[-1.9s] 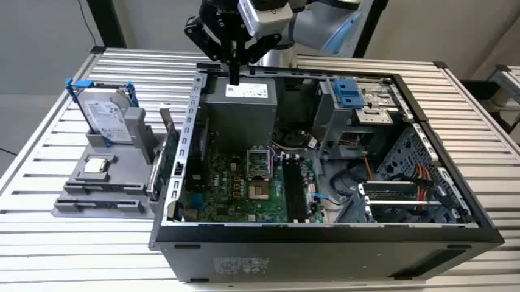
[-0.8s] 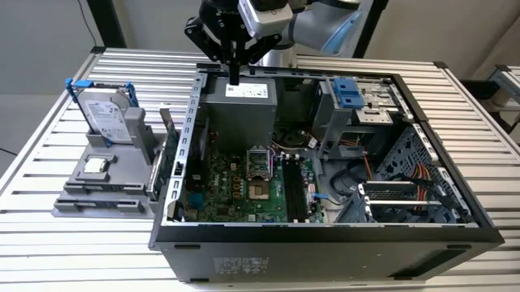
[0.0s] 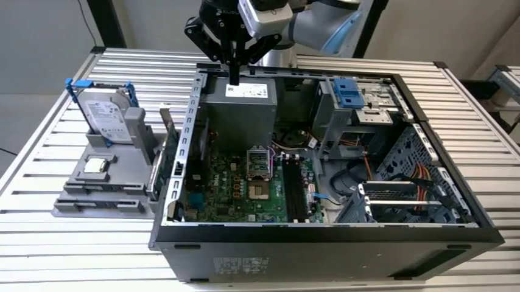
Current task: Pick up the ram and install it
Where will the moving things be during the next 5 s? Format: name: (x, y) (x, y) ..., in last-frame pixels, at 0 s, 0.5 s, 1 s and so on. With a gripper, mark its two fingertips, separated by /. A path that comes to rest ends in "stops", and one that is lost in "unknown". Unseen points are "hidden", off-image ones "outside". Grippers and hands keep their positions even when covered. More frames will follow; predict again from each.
gripper: (236, 82)/(236, 82) (236, 82)/(236, 82) (235, 82)/(235, 82) (233, 82)/(233, 82) (231, 82)/(231, 82) (226, 81)/(226, 81) (221, 81)/(221, 81) (217, 81)/(217, 81) (212, 81)/(212, 81) stops

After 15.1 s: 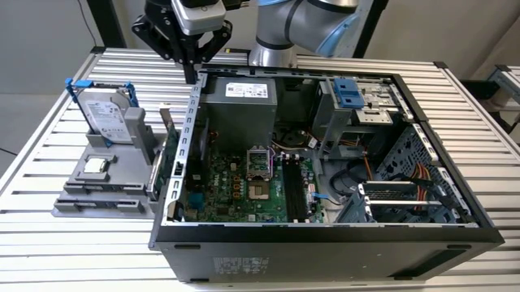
gripper: (194, 80)/(194, 80) (193, 80)/(193, 80) (192, 80)/(192, 80) (191, 80)/(191, 80) (190, 80)/(190, 80) (189, 80)/(189, 80) (188, 80)/(188, 80) (188, 80)/(188, 80) (187, 80)/(187, 80) (184, 80)/(184, 80) (181, 80)/(181, 80)

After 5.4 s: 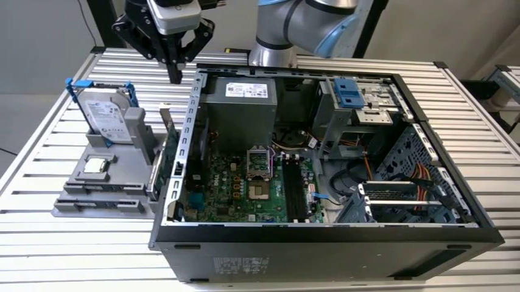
gripper: (178, 80)/(178, 80) (173, 80)/(173, 80) (170, 80)/(170, 80) (166, 80)/(166, 80) (162, 80)/(162, 80) (158, 80)/(158, 80) (155, 80)/(155, 80) (151, 79)/(151, 79) (147, 79)/(147, 79) (143, 79)/(143, 79) (141, 79)/(141, 79)

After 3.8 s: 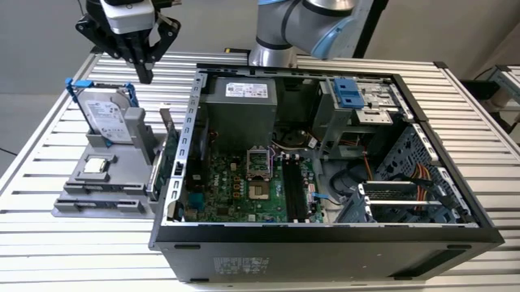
gripper: (148, 79)/(148, 79) (145, 79)/(145, 79) (142, 79)/(142, 79) (139, 80)/(139, 80) (136, 80)/(136, 80) (133, 80)/(133, 80) (128, 80)/(128, 80) (123, 80)/(123, 80) (118, 80)/(118, 80) (113, 79)/(113, 79) (108, 79)/(108, 79)

